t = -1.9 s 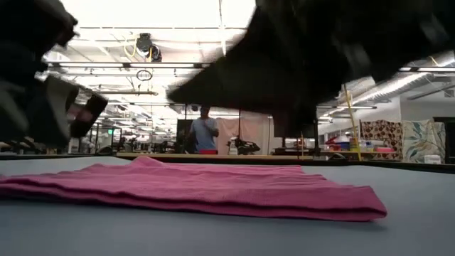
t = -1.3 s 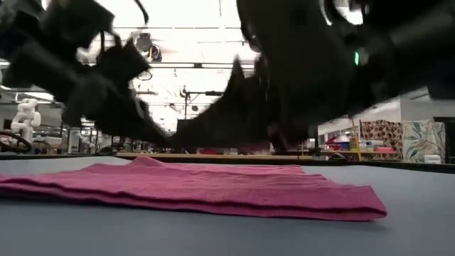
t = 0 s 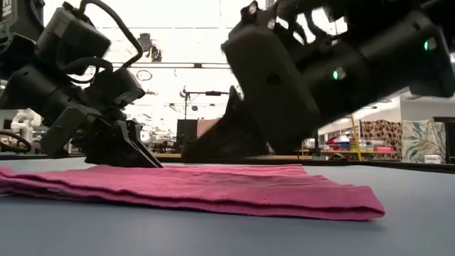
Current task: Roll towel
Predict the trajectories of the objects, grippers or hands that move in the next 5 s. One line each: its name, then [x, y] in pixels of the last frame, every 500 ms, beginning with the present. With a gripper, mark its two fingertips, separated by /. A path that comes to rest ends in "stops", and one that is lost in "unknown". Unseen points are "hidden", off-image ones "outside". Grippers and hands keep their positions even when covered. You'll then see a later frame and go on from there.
pink towel: [200, 186] [193, 184] [191, 183] [190, 183] stops
robot's left gripper: [154, 179]/[149, 182] [159, 140]/[155, 140] [153, 154]/[146, 155] [156, 177]/[152, 181] [156, 131]/[149, 129] [115, 104]/[98, 97] [77, 128]/[52, 124] [75, 178]/[52, 182] [75, 156]/[51, 156] [83, 130]/[59, 127] [101, 152]/[85, 153]
robot's right gripper: [187, 156]/[187, 156] [197, 96]/[197, 96] [236, 154]/[236, 154] [255, 167]/[255, 167] [259, 100]/[259, 100] [285, 142]/[285, 142] [264, 155]/[264, 157] [278, 184]/[278, 184] [277, 155]/[277, 156] [279, 155]/[279, 157] [272, 164]/[273, 165]

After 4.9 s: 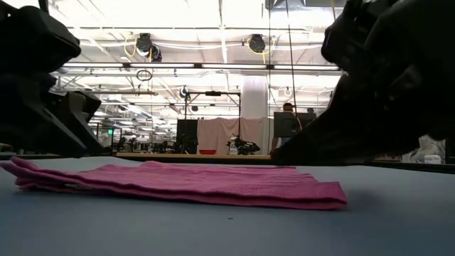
robot's left gripper: [98, 151]/[80, 152] [93, 120]/[70, 116] [42, 110]/outside [48, 147]/outside [49, 177]/outside [131, 80]/[69, 74] [193, 138]/[158, 144] [182, 194]/[147, 214] [182, 198]/[148, 217] [191, 184]/[158, 199] [220, 133]/[196, 138]
robot's right gripper: [273, 159]/[274, 160] [293, 132]/[289, 136] [310, 142]/[299, 146] [330, 204]/[314, 189] [329, 216]/[315, 200] [323, 212]/[312, 201] [302, 196]/[298, 190] [330, 148]/[316, 136] [293, 208]/[287, 193] [292, 214]/[293, 211] [277, 154]/[277, 155]

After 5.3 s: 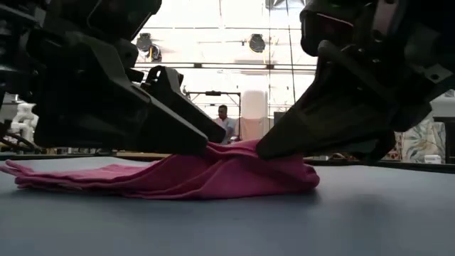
pink towel: [192, 176] [192, 175] [195, 174] [200, 174] [205, 174] [205, 174] [205, 174] [203, 174] [201, 171] [204, 164] [208, 155]
robot's left gripper: [223, 133]/[204, 142] [250, 156]/[244, 173] [252, 173]/[251, 176] [255, 195]/[255, 196] [254, 202]/[253, 202] [253, 203]/[253, 204] [254, 203]/[253, 203] [216, 176]/[186, 172] [109, 165]/[56, 199] [123, 143]/[89, 173] [143, 151]/[117, 177]
robot's right gripper: [261, 152]/[262, 153] [259, 149]/[259, 150] [259, 147]/[259, 148] [344, 162]/[311, 143] [316, 157]/[292, 124] [294, 168]/[278, 144] [290, 163]/[288, 161] [291, 159]/[291, 159] [285, 149]/[285, 149] [282, 106]/[282, 106] [281, 89]/[281, 89]

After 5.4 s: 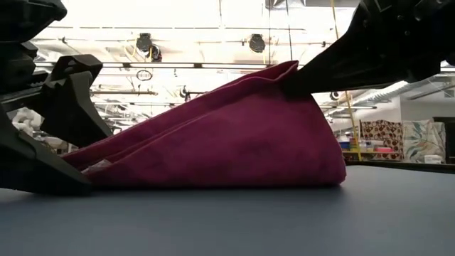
pink towel: [210, 148] [198, 144] [186, 141] [185, 146] [190, 154] [190, 151] [182, 162] [178, 168] [176, 168] [176, 168] [175, 146]
robot's left gripper: [120, 162]/[87, 196] [108, 175]/[94, 190] [53, 132]/[48, 132] [81, 144]/[78, 145] [94, 148]/[91, 148] [93, 148]/[90, 148] [79, 140]/[58, 141] [24, 128]/outside [46, 168]/outside [57, 182]/[23, 202] [28, 174]/[24, 176]
robot's right gripper: [285, 89]/[285, 89] [286, 91]/[286, 91] [291, 93]/[291, 93] [301, 117]/[301, 117] [312, 140]/[302, 140] [303, 131]/[302, 131] [303, 146]/[302, 146] [294, 149]/[294, 149] [283, 148]/[283, 148] [283, 149]/[283, 149] [297, 129]/[297, 129]

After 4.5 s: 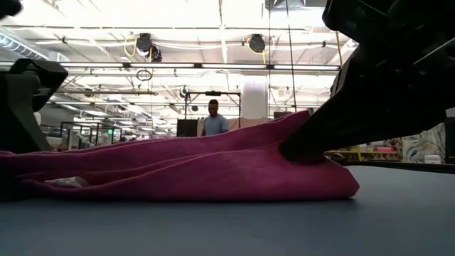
pink towel: [176, 168] [175, 146] [196, 142] [214, 144] [220, 130] [225, 143] [230, 161] [236, 135] [236, 164] [233, 183] [231, 184]
robot's left gripper: [57, 182]/[23, 202] [28, 174]/[24, 176] [12, 141]/[6, 141] outside [41, 179]/[36, 179] outside [24, 188]/[19, 187] outside [50, 156]/[47, 153] [62, 192]/[59, 190] [69, 198]/[66, 196]
robot's right gripper: [283, 149]/[283, 149] [297, 129]/[297, 129] [335, 92]/[335, 92] [407, 121]/[407, 121] [410, 160]/[410, 160] outside [435, 190]/[435, 190] outside outside [423, 209]/[420, 213] [405, 194]/[385, 197]

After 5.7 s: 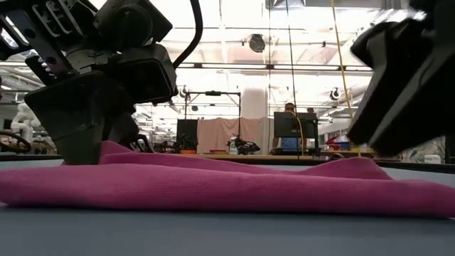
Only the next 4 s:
pink towel: [227, 186] [230, 186] [234, 186] [235, 186] [235, 186] [236, 187] [238, 186] [243, 185] [239, 186]
robot's left gripper: [87, 194]/[85, 192] [101, 191]/[98, 189] [121, 155]/[101, 134] [95, 80]/[30, 53] [123, 130]/[15, 147] [129, 181]/[61, 208] [122, 205]/[85, 221] [106, 217]/[104, 217] [97, 222]/[90, 224]
robot's right gripper: [370, 146]/[350, 140] [385, 212]/[366, 199] [399, 225]/[377, 211] [394, 227]/[374, 213] [391, 233]/[366, 213] [393, 234]/[367, 214] [399, 235]/[369, 214] [417, 143]/[373, 133] [390, 219]/[356, 183]

